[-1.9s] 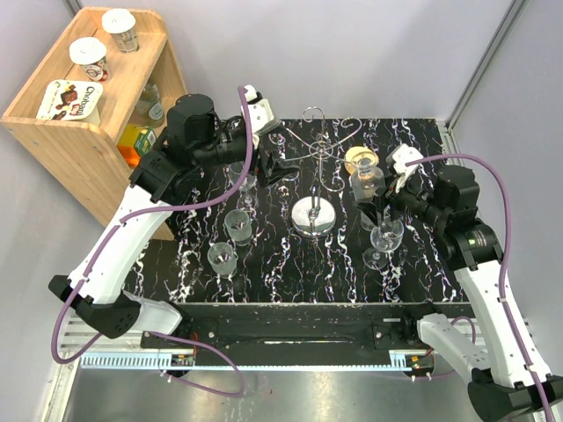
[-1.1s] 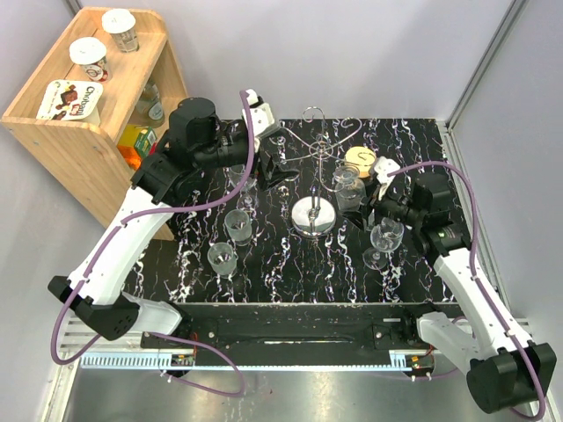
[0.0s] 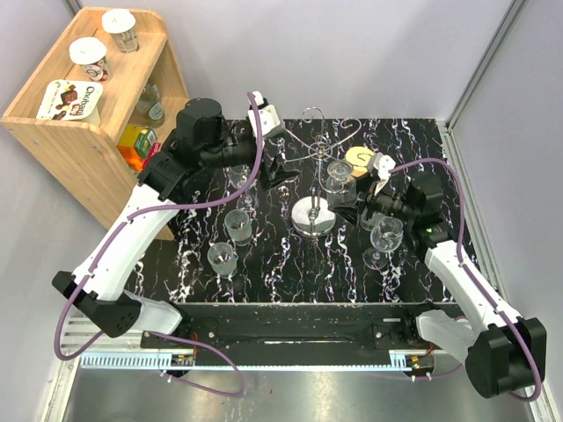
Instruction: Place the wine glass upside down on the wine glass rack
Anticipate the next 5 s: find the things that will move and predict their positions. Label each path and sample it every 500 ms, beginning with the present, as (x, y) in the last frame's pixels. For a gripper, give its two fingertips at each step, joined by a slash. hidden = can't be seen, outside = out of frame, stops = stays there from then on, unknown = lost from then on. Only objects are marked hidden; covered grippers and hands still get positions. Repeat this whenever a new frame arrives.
ribbed clear goblet: (340, 185) (336, 185) (333, 185) (332, 186) (331, 191) (330, 195) (334, 196) (335, 195) (337, 197) (339, 195) (341, 193)
robot's left gripper: (287, 135)/(301, 171) (288, 135)/(302, 169) (290, 135)/(304, 168) (289, 133)/(303, 167) (289, 133)/(304, 165) (288, 133)/(304, 164) (288, 132)/(303, 165) (288, 132)/(303, 165) (289, 129)/(304, 162) (275, 132)/(292, 166) (279, 157)/(292, 188)
robot's right gripper: (330, 206)/(340, 186) (325, 205)/(336, 186) (322, 206)/(332, 187) (320, 208)/(330, 190) (320, 213)/(329, 194) (320, 218)/(327, 197) (324, 218)/(332, 197) (327, 217)/(335, 194) (340, 219)/(356, 193) (365, 205)/(389, 180) (358, 162)/(383, 142)

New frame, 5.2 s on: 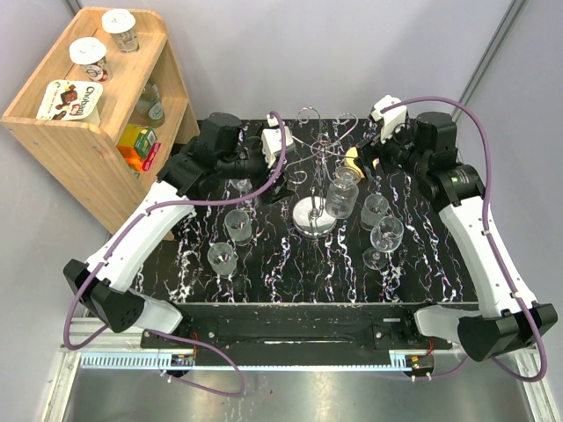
ribbed clear goblet: (342, 193) (348, 189) (354, 185) (365, 184) (363, 184) stops
second ribbed clear goblet: (374, 212) (374, 212) (374, 212) (374, 212) (374, 212) (374, 212) (374, 212) (374, 212) (384, 203) (414, 178) (392, 156)
robot's left gripper: (285, 161)/(296, 193) (298, 175)/(306, 207) (313, 191)/(318, 225) (311, 193)/(315, 228) (281, 178)/(289, 215) (260, 170)/(272, 207) (254, 166)/(268, 203) (250, 163)/(265, 199) (248, 161)/(263, 197) (255, 150)/(272, 186) (294, 111)/(311, 148)
robot's right gripper: (357, 159)/(382, 139) (360, 157)/(385, 136) (365, 152)/(389, 129) (368, 148)/(395, 122) (399, 186)/(429, 159) (416, 197)/(447, 184) (393, 190)/(414, 186) (380, 202)/(397, 198) (383, 206)/(386, 206) (425, 176)/(426, 176) (409, 119)/(410, 118)

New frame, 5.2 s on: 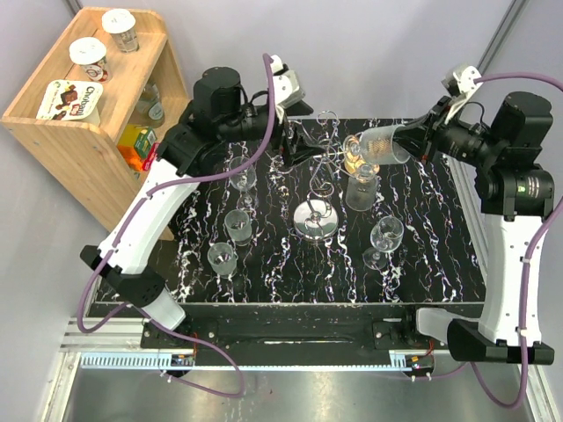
second ribbed clear goblet: (379, 146) (369, 140) (357, 142) (357, 138) (356, 138) (350, 140) (340, 143) (332, 153) (332, 153) (324, 157) (329, 153)
robot's left gripper: (314, 112)/(326, 148) (330, 132)/(330, 170) (334, 128)/(335, 165) (336, 136)/(337, 171) (336, 140)/(337, 166) (329, 138)/(331, 159) (318, 135)/(322, 154) (314, 142)/(318, 161) (313, 142)/(316, 162) (310, 141)/(315, 160) (314, 135)/(318, 154)
robot's right gripper: (389, 131)/(390, 130) (376, 124)/(376, 123) (362, 126)/(362, 125) (363, 121)/(363, 121) (362, 123)/(362, 122) (358, 132)/(360, 126) (344, 149)/(347, 140) (342, 166)/(349, 155) (350, 158)/(364, 138) (352, 170)/(367, 149) (350, 168)/(366, 139)

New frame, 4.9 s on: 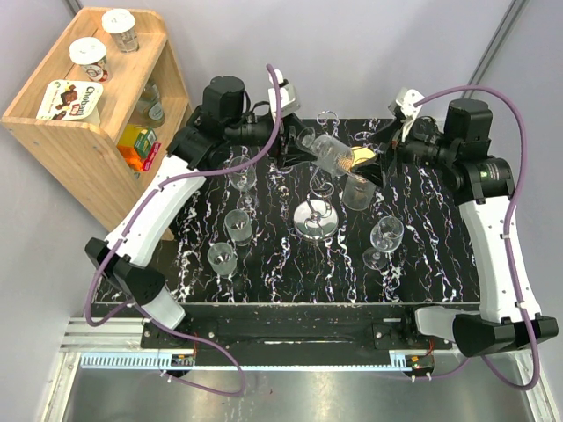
second ribbed clear goblet: (328, 153) (332, 152) (333, 154) (333, 155) (334, 156) (336, 163) (335, 159) (332, 150) (328, 145) stops
robot's left gripper: (313, 136)/(318, 155) (320, 136)/(324, 156) (324, 139)/(326, 159) (323, 139)/(326, 159) (323, 140)/(326, 159) (320, 127)/(325, 161) (311, 133)/(318, 167) (292, 124)/(298, 158) (301, 132)/(301, 168) (310, 133)/(310, 163) (309, 141)/(309, 162)
robot's right gripper: (351, 168)/(367, 140) (337, 173)/(349, 143) (333, 177)/(343, 148) (334, 179)/(341, 154) (334, 181)/(341, 156) (338, 184)/(347, 161) (335, 171)/(347, 150) (332, 159)/(343, 138) (328, 157)/(337, 136) (326, 160)/(333, 138) (326, 162)/(334, 140)

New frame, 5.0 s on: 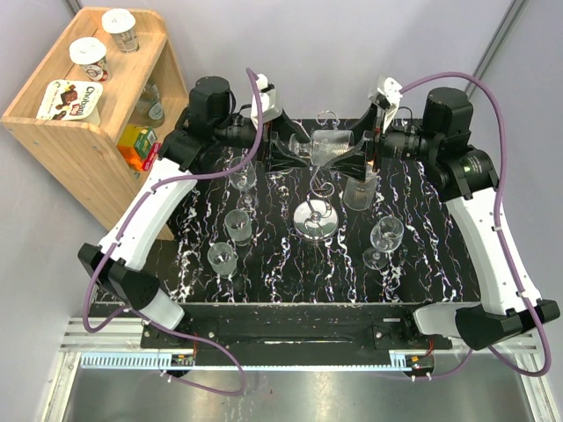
second ribbed clear goblet: (325, 148) (326, 159) (329, 154) (327, 157) (325, 161) stops
robot's left gripper: (309, 141)/(309, 162) (310, 144)/(310, 167) (316, 138)/(318, 162) (317, 143)/(317, 166) stops
robot's right gripper: (326, 163)/(334, 141) (327, 178)/(334, 155) (326, 182)/(337, 154) (327, 185)/(339, 155) (327, 188)/(337, 157) (327, 189)/(337, 158) (330, 182)/(342, 150) (326, 184)/(337, 152) (325, 183)/(333, 157) stops

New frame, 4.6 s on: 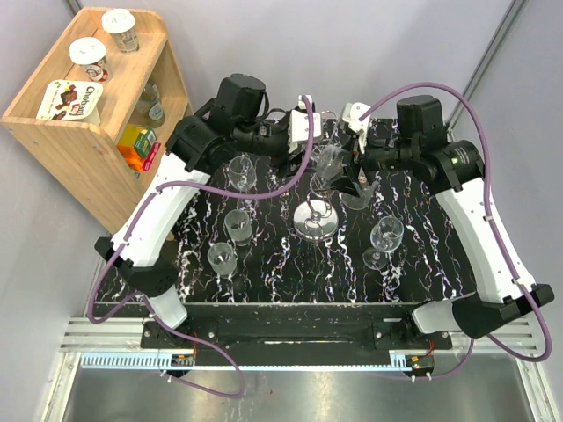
second ribbed clear goblet: (325, 162) (327, 164) (324, 168) (326, 166) (344, 174) (342, 186) (343, 188) (346, 193) (343, 193) stops
robot's left gripper: (318, 145)/(318, 169) (317, 148)/(319, 171) (330, 134)/(332, 165) (321, 129)/(323, 161) (298, 137)/(303, 167) (296, 145)/(301, 175) (295, 149)/(300, 179) stops
robot's right gripper: (326, 184)/(333, 158) (325, 186)/(332, 161) (322, 188)/(330, 166) (324, 185)/(333, 163) (339, 192)/(351, 168) (339, 205)/(352, 183) (339, 206)/(351, 185) (340, 212)/(352, 191) (337, 211)/(348, 190) (334, 215)/(345, 196) (332, 217)/(342, 199)

